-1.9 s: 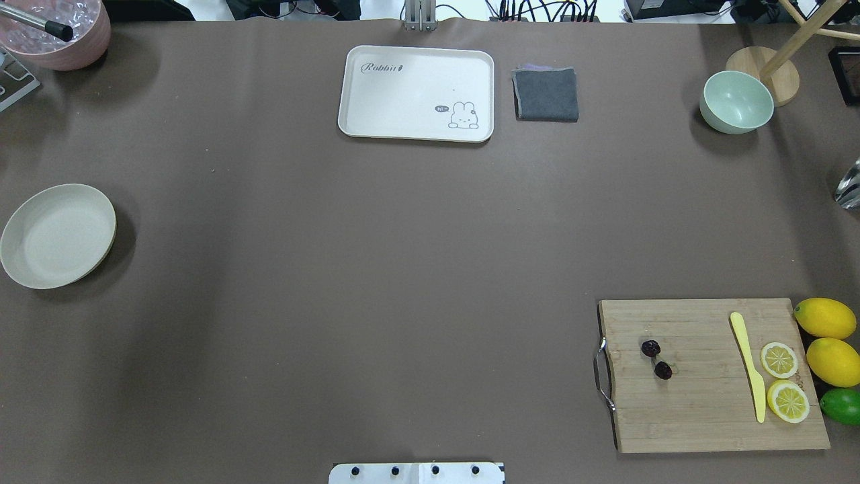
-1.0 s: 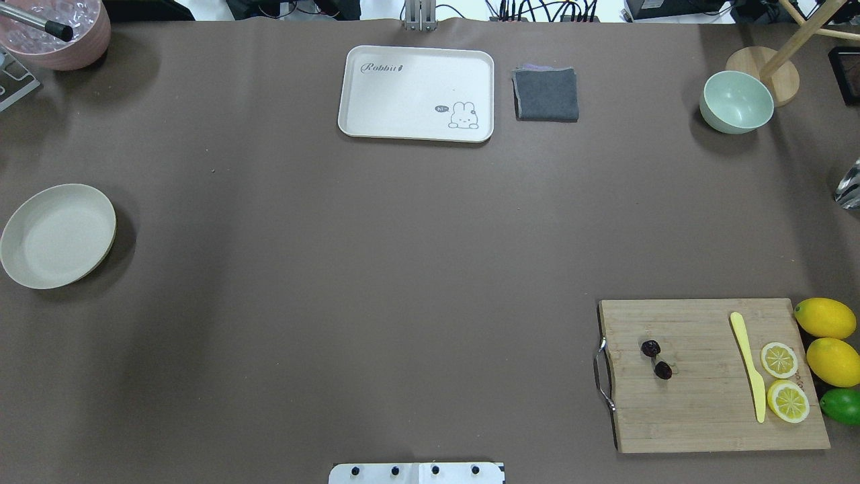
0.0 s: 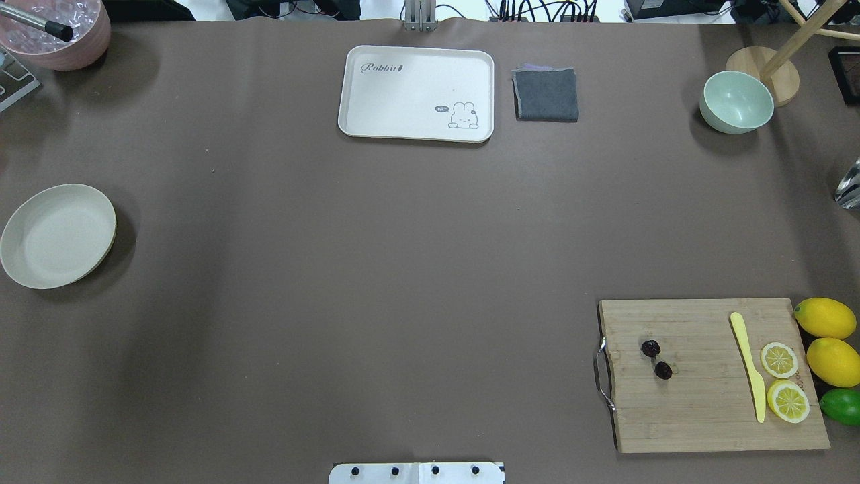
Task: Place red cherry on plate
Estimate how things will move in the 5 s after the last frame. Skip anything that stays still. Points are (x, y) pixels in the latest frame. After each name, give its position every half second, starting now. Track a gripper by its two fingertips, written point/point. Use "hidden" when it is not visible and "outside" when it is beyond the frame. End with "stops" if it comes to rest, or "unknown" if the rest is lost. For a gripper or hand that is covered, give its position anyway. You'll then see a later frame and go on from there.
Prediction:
round cream plate: (58, 235) (58, 235) (58, 235) (58, 235) (58, 235) (58, 235) (58, 235) (58, 235) (58, 235) (60, 229) (58, 196)
robot's left gripper: outside outside outside outside outside outside outside/(14, 219) outside/(27, 232) (2, 228)/(23, 234) (14, 229)/(16, 230) (5, 188)/(7, 188)

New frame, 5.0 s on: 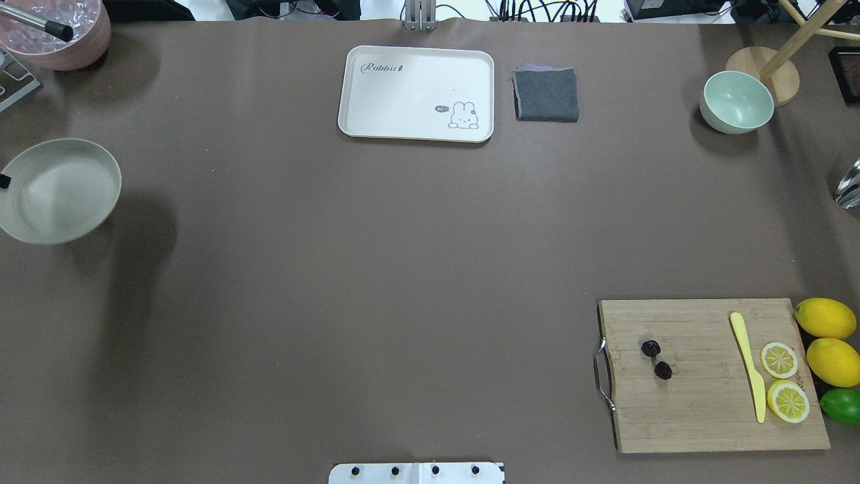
round cream plate: (58, 191) (125, 115) (290, 105) (380, 191) (419, 240) (416, 249) stops
robot's left gripper: (5, 183)/(7, 183) (58, 115)/(60, 115) (231, 117)/(233, 116) (346, 207)/(349, 206) (367, 253)/(369, 252) (361, 259)/(364, 258) (346, 244)/(371, 239) (292, 191)/(339, 186) (248, 148)/(296, 155) (233, 137)/(282, 143) (232, 137)/(281, 143)
robot's right gripper: outside outside outside outside outside (849, 151)/outside (767, 192)/(829, 206) (698, 268)/(754, 272) (642, 322)/(691, 312) (622, 332)/(666, 321) (628, 340)/(671, 330)

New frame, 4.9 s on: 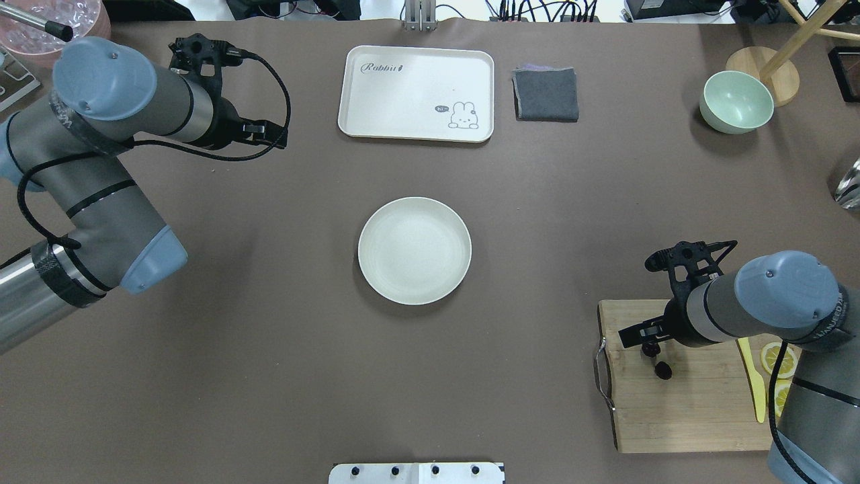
pair of dark red cherries: (657, 359) (657, 359) (656, 347) (627, 312) (542, 259) (459, 246) (414, 262) (408, 271) stops
robot's left gripper: (232, 137)/(281, 143) (232, 137)/(281, 143) (232, 137)/(281, 143) (198, 126)/(248, 132) (76, 112)/(128, 122) outside/(28, 136) outside outside outside outside outside
robot's right gripper: (627, 338)/(671, 327) (637, 350)/(668, 343) (645, 340)/(656, 337) (622, 303)/(634, 301) (534, 246)/(546, 245) (441, 226)/(452, 225) (407, 256)/(418, 256) (403, 262)/(415, 262) (406, 216)/(457, 220) (619, 134)/(674, 134) outside

